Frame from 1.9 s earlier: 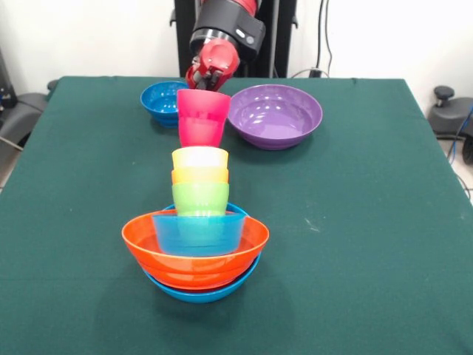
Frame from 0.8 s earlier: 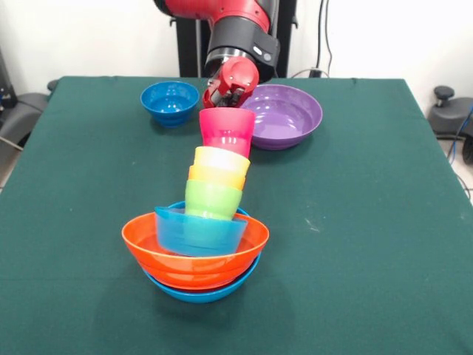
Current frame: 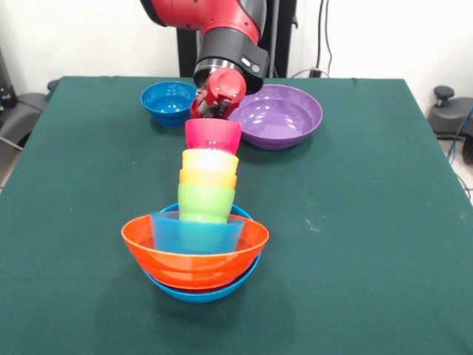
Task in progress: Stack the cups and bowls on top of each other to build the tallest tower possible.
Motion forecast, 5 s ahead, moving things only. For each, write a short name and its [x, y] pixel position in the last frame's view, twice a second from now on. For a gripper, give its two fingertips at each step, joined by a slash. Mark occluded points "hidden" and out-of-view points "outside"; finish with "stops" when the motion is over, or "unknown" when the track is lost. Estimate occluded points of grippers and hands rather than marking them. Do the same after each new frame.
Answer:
pink cup: [212, 147] [198, 152] [180, 158] [180, 161] [188, 159] [197, 141] [222, 132] [194, 139] [139, 141] [90, 148] [44, 167]
yellow cup: [208, 172] [196, 176] [183, 179] [183, 181] [190, 184] [195, 186] [199, 180] stops
orange cup: [207, 191] [197, 195] [187, 196] [187, 199] [193, 202] [196, 203] [199, 198] stops
green cup: [205, 212] [198, 215] [190, 215] [191, 217] [196, 221] [197, 222] [199, 217] stops
gripper: [205, 155]/[205, 155] [192, 158]/[192, 158] [191, 165]/[183, 172] [189, 167]/[181, 174] [189, 162]/[180, 169] [184, 135]/[176, 139] [200, 95]/[192, 99] [222, 70]/[212, 79] [221, 65]/[212, 73] [267, 66]/[256, 65] [317, 66]/[300, 60]

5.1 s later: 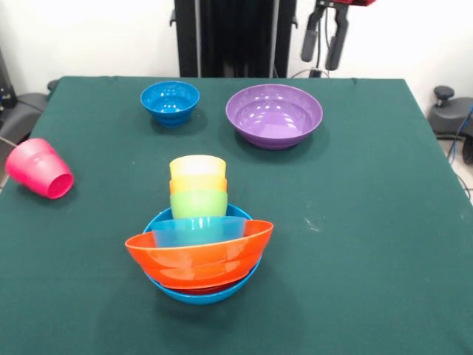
pink cup: [39, 169] [13, 196] [7, 221] [4, 234] [3, 240] stops
gripper: [327, 68]/[309, 61] [324, 94]/[305, 83] [325, 134]/[306, 120] [324, 155]/[307, 139] [334, 149]/[316, 133] [340, 129]/[323, 110] [337, 123]/[321, 103] [336, 120]/[320, 101] [338, 118]/[321, 99] [337, 115]/[321, 96] [327, 114]/[313, 95]

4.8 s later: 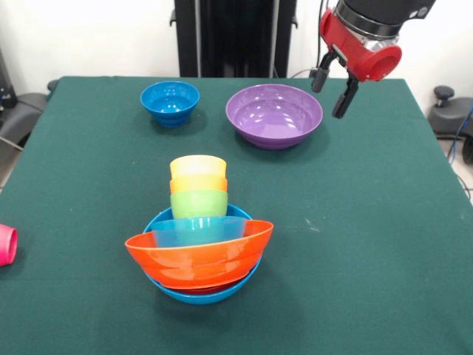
gripper: [332, 114]/[317, 95] [319, 113]/[306, 95] [306, 115]/[294, 97] [291, 132]/[279, 114] [272, 169]/[260, 150] [272, 179]/[261, 160] [267, 148]/[258, 129] [270, 110]/[261, 90] [273, 115]/[264, 95] [278, 137]/[269, 118] [299, 147]/[290, 128]

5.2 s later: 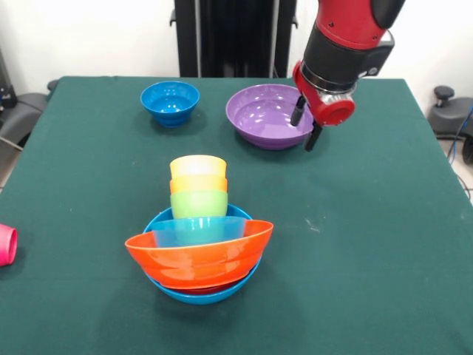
purple bowl: [274, 117] [274, 117] [274, 117] [274, 117] [274, 117] [274, 117] [274, 116] [273, 111] [269, 106] [268, 106] [268, 116]
gripper: [303, 147]/[294, 129] [298, 145]/[289, 126] [292, 144]/[284, 125] [286, 147]/[278, 128] [278, 146]/[270, 127] [276, 145]/[268, 126] [270, 147]/[264, 129] [268, 150]/[262, 131] [266, 139]/[266, 139] [267, 138]/[267, 138] [270, 144]/[270, 144]

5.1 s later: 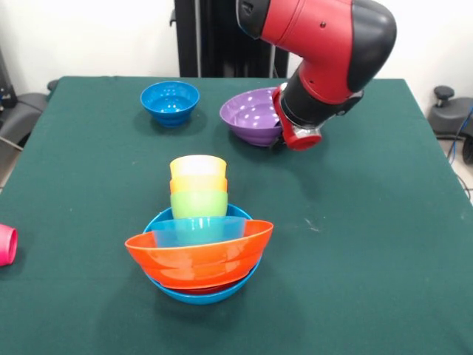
purple bowl: [268, 117] [270, 130] [268, 139] [266, 146] [269, 149] [270, 152] [272, 156] stops
gripper: [270, 145]/[270, 145] [275, 162]/[275, 162] [273, 177]/[273, 177] [271, 185]/[271, 185] [276, 209]/[268, 188] [278, 209]/[271, 188] [294, 191]/[288, 171] [308, 166]/[303, 148] [305, 160]/[300, 142] [291, 154]/[286, 135] [273, 152]/[269, 133]

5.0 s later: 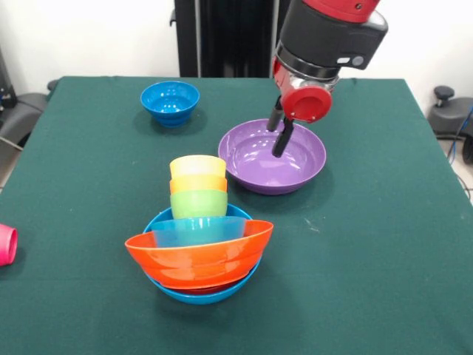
yellow cup: [198, 178] [198, 178] [198, 178] [195, 178] [180, 180] stops
orange cup: [199, 197] [199, 197] [199, 197] [197, 197] [186, 196] stops
gripper: [273, 152]/[269, 133] [264, 157]/[263, 139] [234, 159]/[235, 142] [214, 165]/[217, 148] [201, 171]/[203, 152] [207, 170]/[213, 153] [217, 171]/[227, 155] [223, 175]/[233, 159] [241, 186]/[251, 170] [252, 196]/[262, 179] [240, 201]/[249, 185]

